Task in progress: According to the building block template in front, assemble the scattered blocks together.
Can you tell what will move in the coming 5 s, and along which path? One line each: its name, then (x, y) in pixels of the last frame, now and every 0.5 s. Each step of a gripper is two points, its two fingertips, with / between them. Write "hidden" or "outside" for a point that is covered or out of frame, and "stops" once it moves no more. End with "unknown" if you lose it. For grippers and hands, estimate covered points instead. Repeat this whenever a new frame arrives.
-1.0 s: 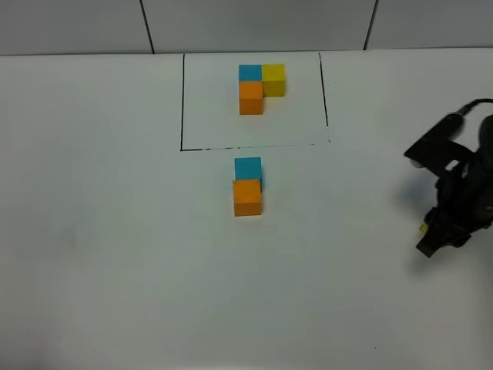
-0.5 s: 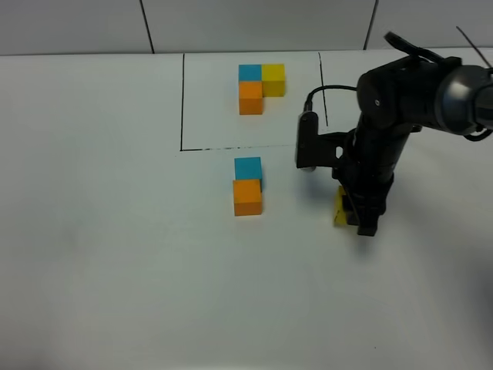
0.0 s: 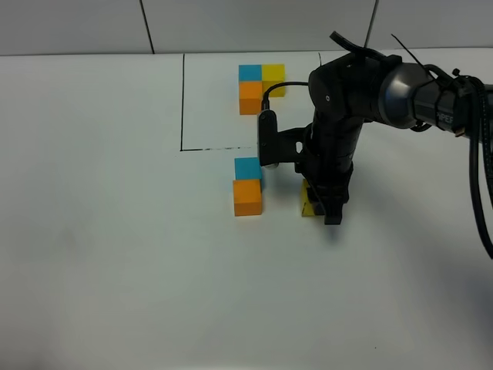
yellow block: (314, 198) (303, 197) (291, 196) (284, 195) (282, 194) (281, 193) (278, 194) (275, 195) (273, 197) stops
black robot gripper: (332, 221)/(329, 190) (321, 222)/(318, 191) (310, 222)/(307, 192) (303, 222)/(300, 191) (300, 220)/(298, 189) (297, 218)/(295, 188) (294, 219)/(292, 188) (292, 221)/(289, 190) (290, 222)/(287, 191) stops

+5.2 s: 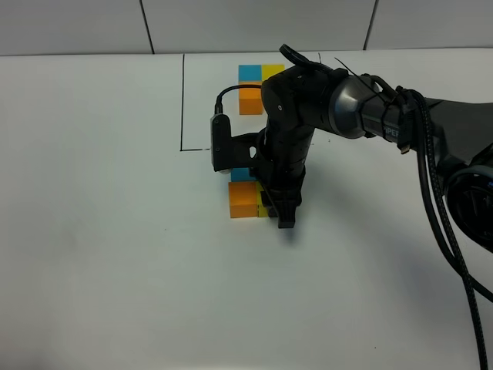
black robot gripper: (286, 224)/(284, 193) (284, 227)/(282, 195) (288, 202)/(285, 179) (372, 113)/(377, 96) (484, 113)/(488, 98) outside outside outside outside outside outside

